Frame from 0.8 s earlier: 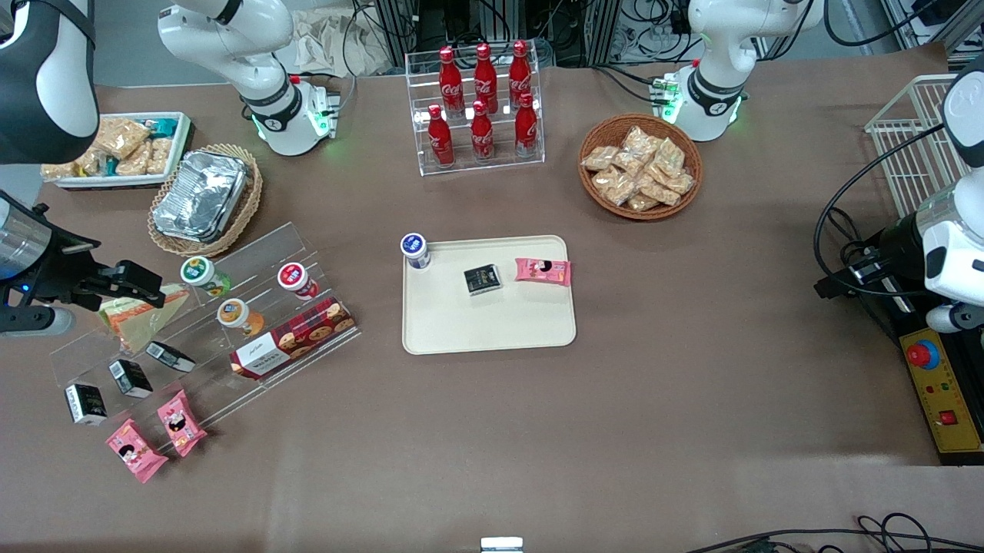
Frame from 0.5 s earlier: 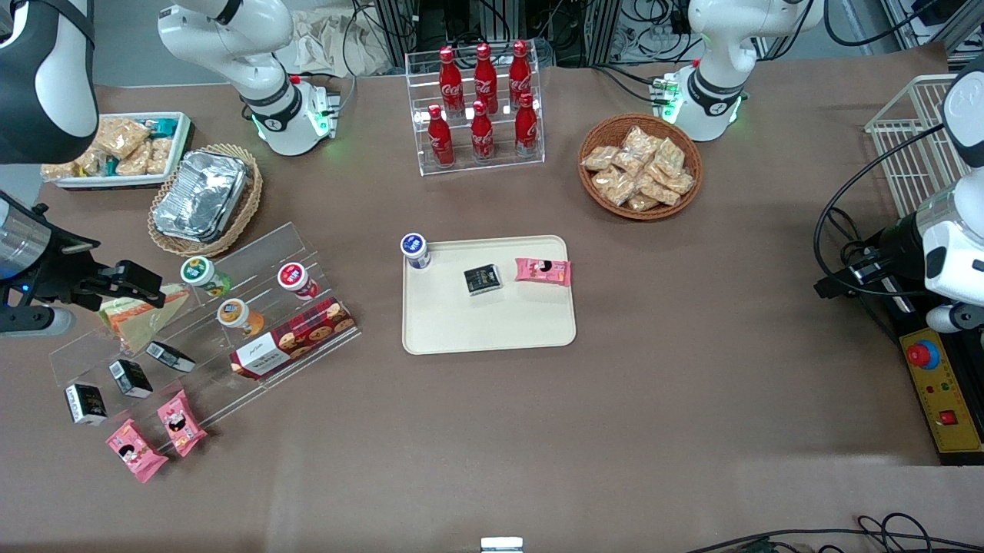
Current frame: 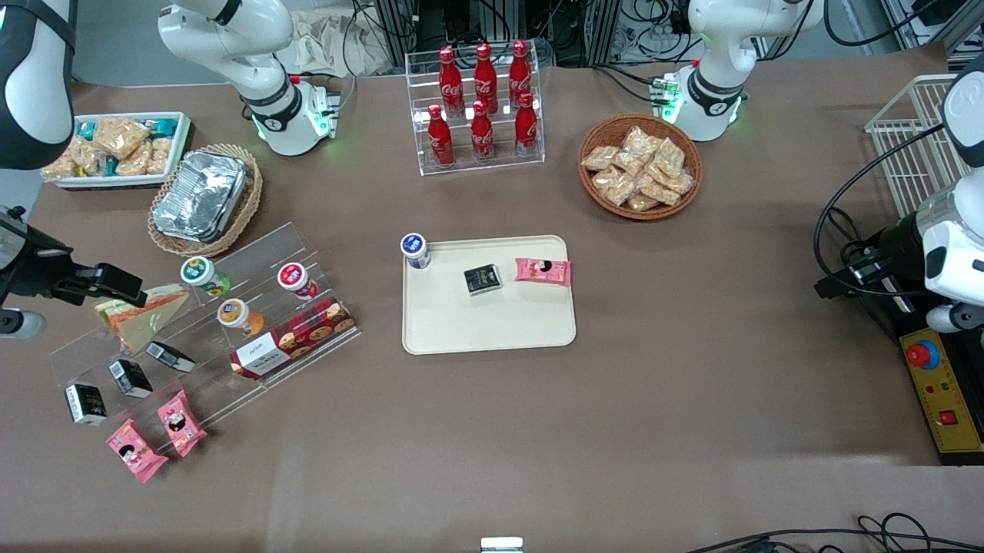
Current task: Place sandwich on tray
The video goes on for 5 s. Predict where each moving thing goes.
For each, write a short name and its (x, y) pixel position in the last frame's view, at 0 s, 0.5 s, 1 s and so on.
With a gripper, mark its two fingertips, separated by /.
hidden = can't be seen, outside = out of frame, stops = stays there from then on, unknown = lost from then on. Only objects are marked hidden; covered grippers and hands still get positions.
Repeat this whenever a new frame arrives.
wrapped triangular sandwich: (143, 315) (143, 315) (143, 315) (143, 315) (143, 315) (143, 315) (143, 315) (138, 311) (120, 290) (135, 268) (262, 278)
gripper: (88, 298)/(143, 300) (84, 277)/(124, 304) (64, 276)/(95, 309) (93, 287)/(121, 318) (104, 291)/(131, 321) (107, 305)/(138, 331) (107, 311)/(136, 336) (115, 319)/(129, 329) (97, 299)/(105, 305) (95, 269)/(101, 276) (226, 272)/(231, 281)

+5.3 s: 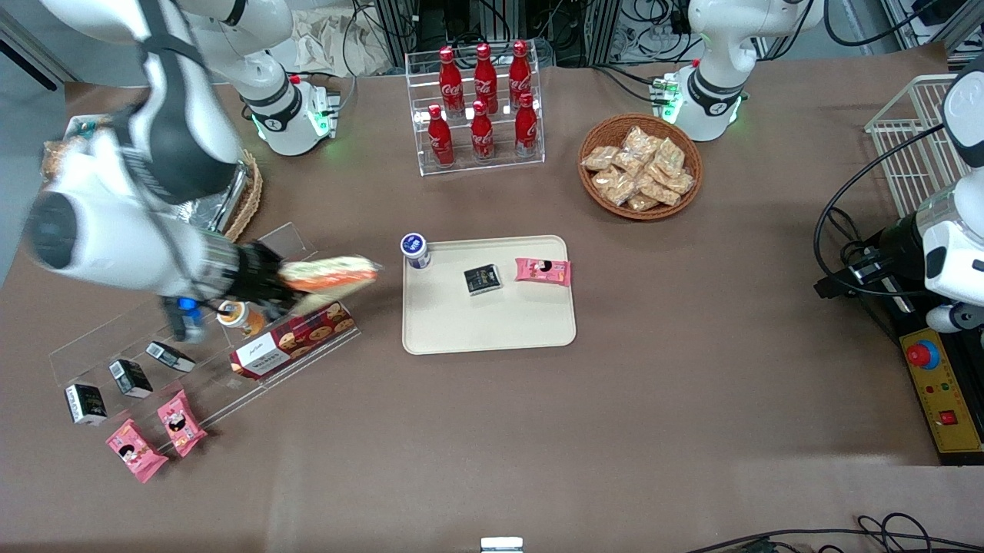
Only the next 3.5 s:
wrapped triangular sandwich: (327, 283) (447, 307) (480, 314) stops
gripper: (307, 287)/(311, 297) (425, 309)/(427, 318) (461, 309)/(462, 318) (469, 311)/(471, 321) (466, 305)/(472, 339) (458, 304)/(472, 340) (434, 282)/(465, 311) (343, 268)/(389, 285)

